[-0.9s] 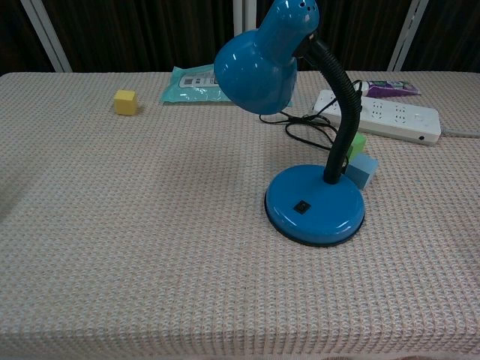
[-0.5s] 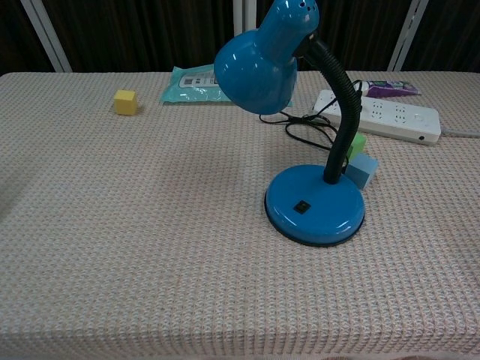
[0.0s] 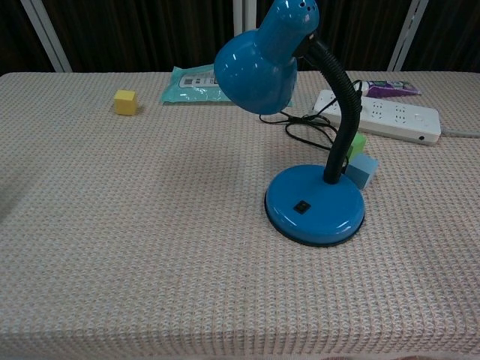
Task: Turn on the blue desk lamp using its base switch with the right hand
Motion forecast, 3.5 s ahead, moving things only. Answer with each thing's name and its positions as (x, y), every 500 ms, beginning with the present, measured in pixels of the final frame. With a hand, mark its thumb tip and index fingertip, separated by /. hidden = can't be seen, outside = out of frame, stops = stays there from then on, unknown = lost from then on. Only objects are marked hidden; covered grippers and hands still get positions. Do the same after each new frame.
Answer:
right robot hand: outside (464, 149)/(423, 100) (395, 220)/(322, 181) (369, 231)/(307, 196) (359, 235)/(300, 204) (352, 240)/(296, 209) (351, 235)/(297, 202) (429, 178)/(400, 134)

